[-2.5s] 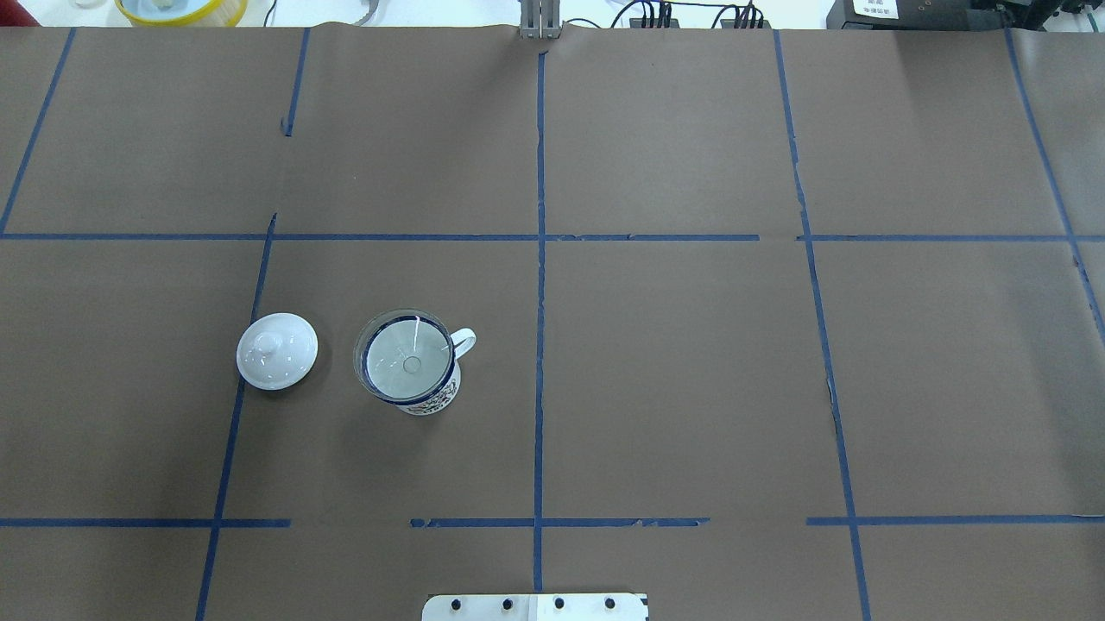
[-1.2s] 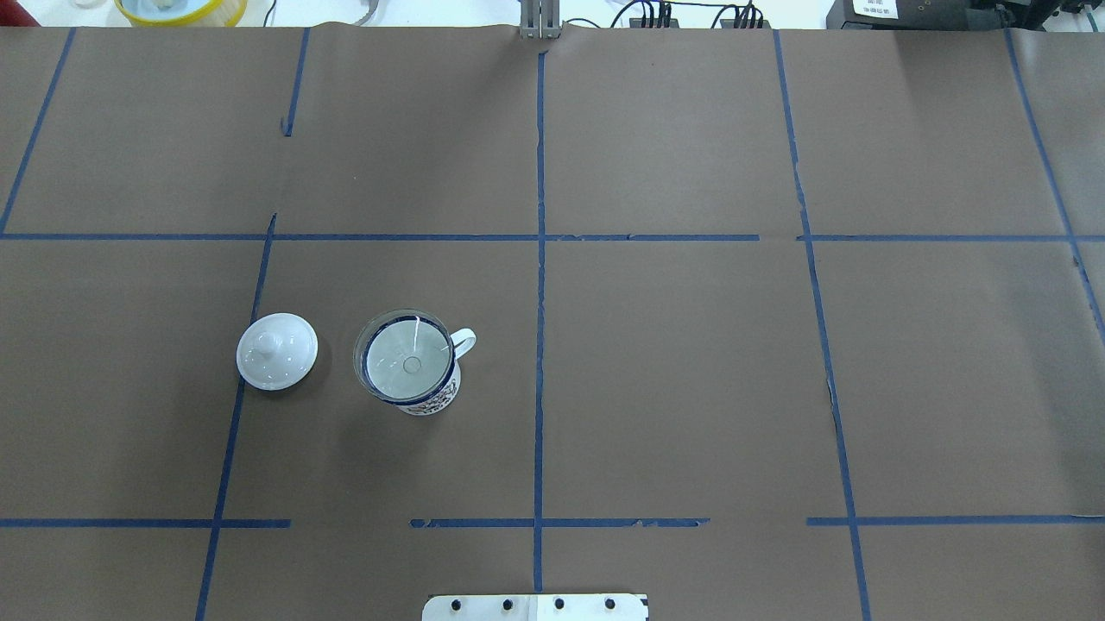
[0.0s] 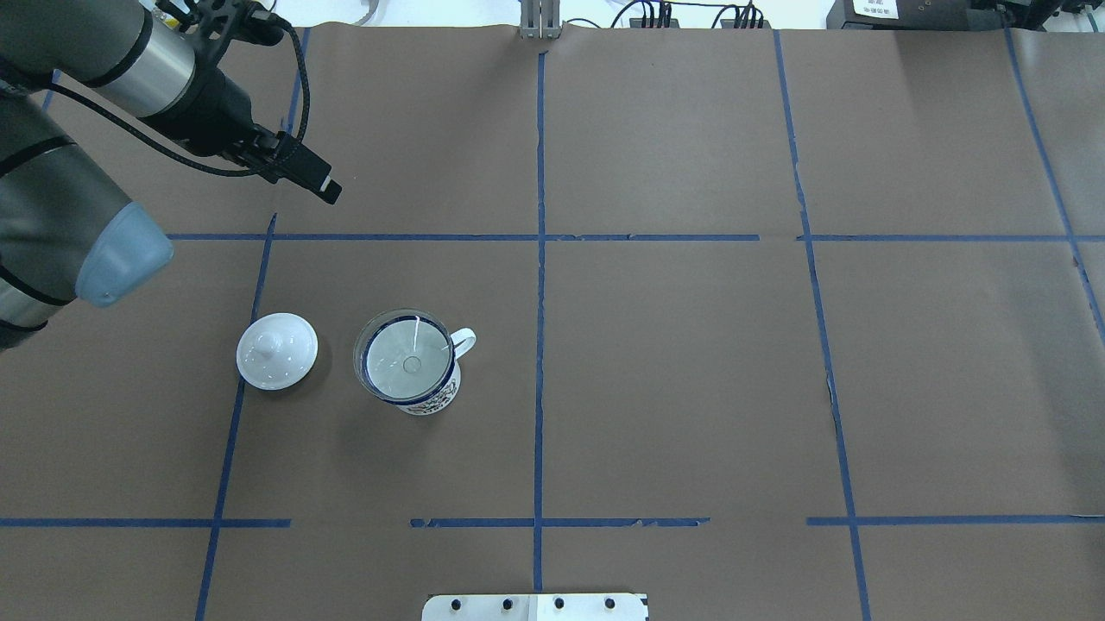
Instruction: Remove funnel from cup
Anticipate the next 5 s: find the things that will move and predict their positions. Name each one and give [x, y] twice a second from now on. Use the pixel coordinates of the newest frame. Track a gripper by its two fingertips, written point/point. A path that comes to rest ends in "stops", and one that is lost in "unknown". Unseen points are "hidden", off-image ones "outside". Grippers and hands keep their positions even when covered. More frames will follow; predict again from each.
clear glass funnel: [406, 357] [406, 357] [406, 357] [406, 357] [406, 357] [400, 349] [379, 319] [379, 257] [391, 176] [383, 140] [358, 153]
robot's left gripper: [282, 178]/[335, 197] [294, 184]/[358, 194] [388, 299]/[460, 292] [408, 334]/[479, 327] [428, 351]/[471, 348] [442, 355]/[455, 354] [437, 329]/[440, 329] [398, 214]/[401, 213] [413, 118]/[415, 116] [386, 95]/[387, 92] [361, 116]/[362, 113]

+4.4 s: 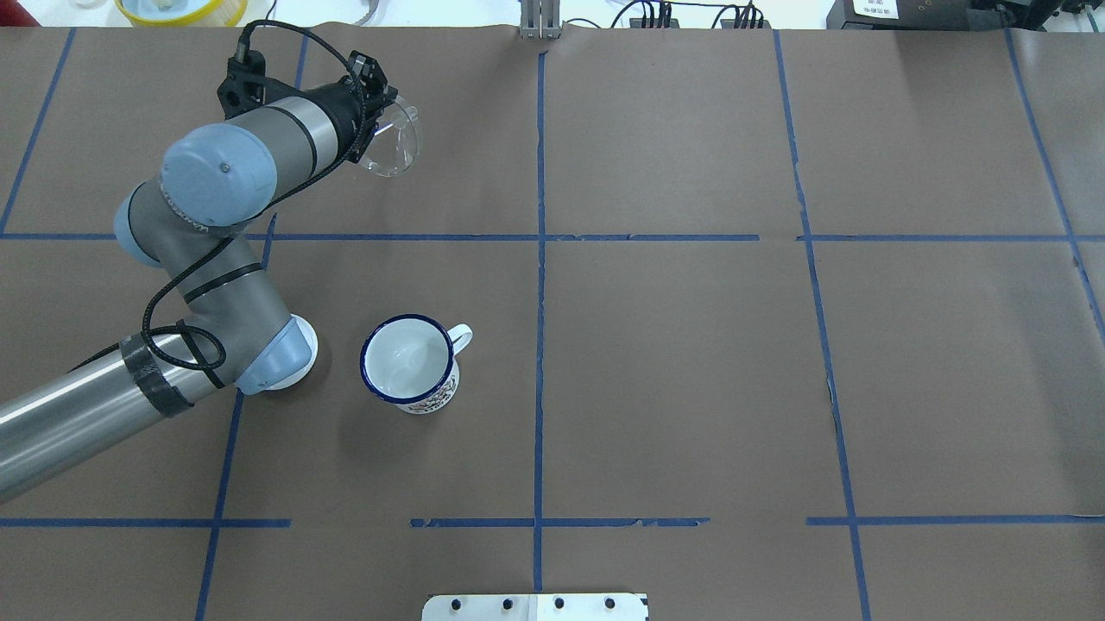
clear glass funnel: [387, 138] [359, 152] stops
robot's left gripper: [391, 94]/[392, 91] [362, 115]/[363, 113] [354, 125]/[362, 95] [327, 139]/[365, 96] [300, 166]/[364, 159] [240, 241]/[303, 242] [232, 317]/[299, 319] [236, 332]/[302, 334] [235, 335]/[300, 338] [241, 338]/[297, 340] [254, 340]/[289, 342]

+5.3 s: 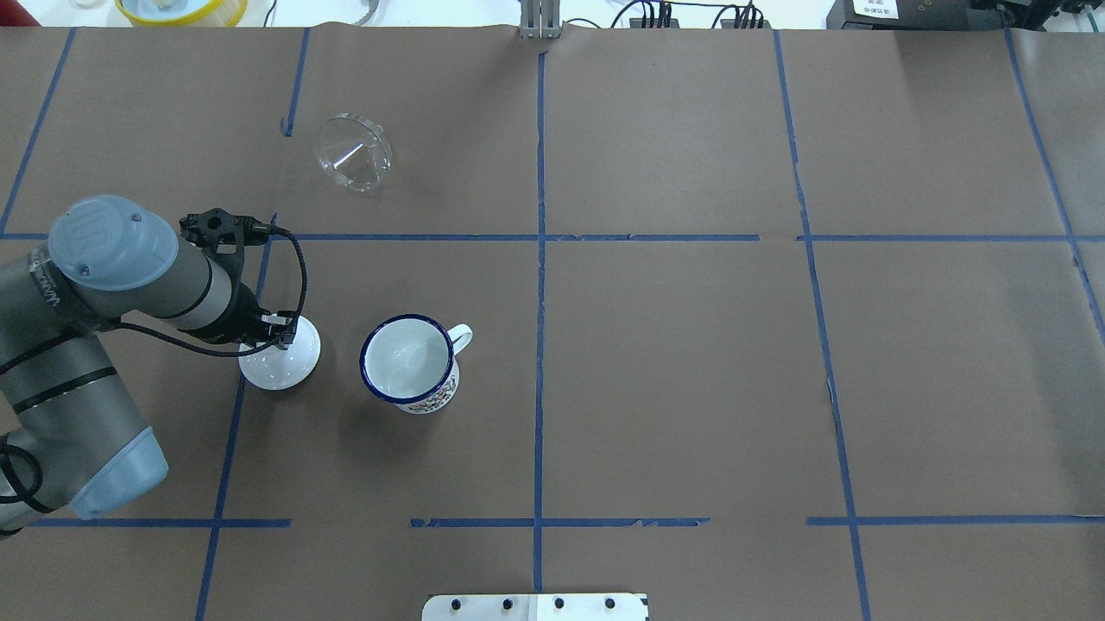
white round lid: [280, 350] [251, 312] [264, 290] [357, 306] [403, 326] [403, 336] [406, 347] [406, 357] stops
robot's left gripper: [260, 340]/[285, 342] [237, 313]/[263, 315] [227, 264]/[259, 265] [340, 294]/[371, 291] [388, 317]/[417, 314] [385, 324]/[413, 321] [387, 333]/[415, 330] [388, 345]/[416, 342] stops

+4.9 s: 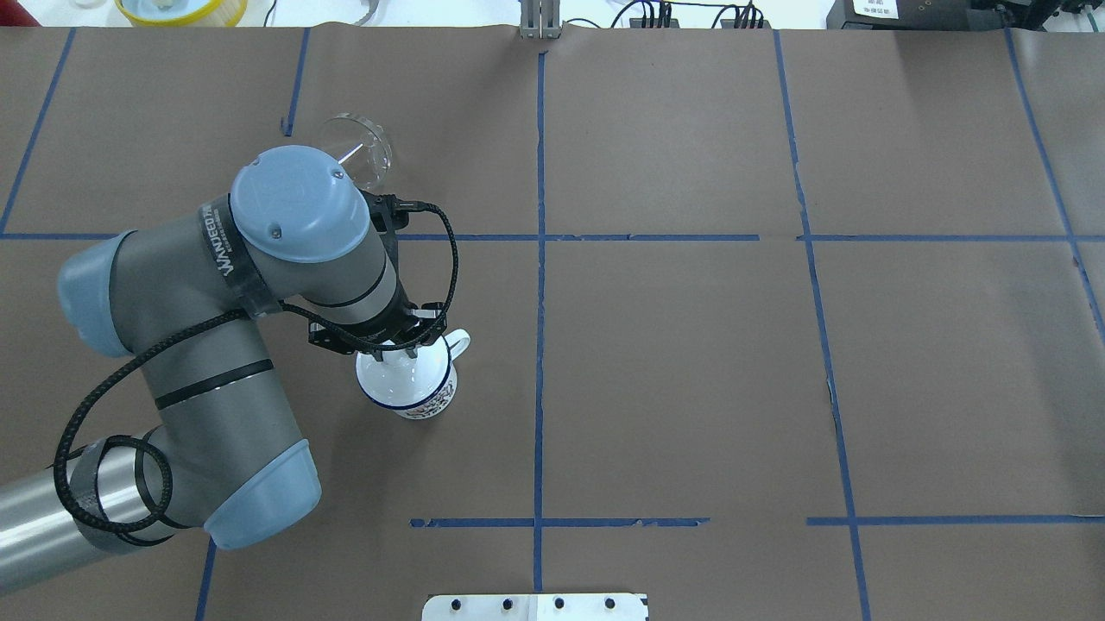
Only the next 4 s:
robot's left gripper: [384, 352]/[412, 350] [373, 350]/[422, 346] [277, 269]/[355, 277] [28, 182]/[108, 202] outside outside outside outside outside

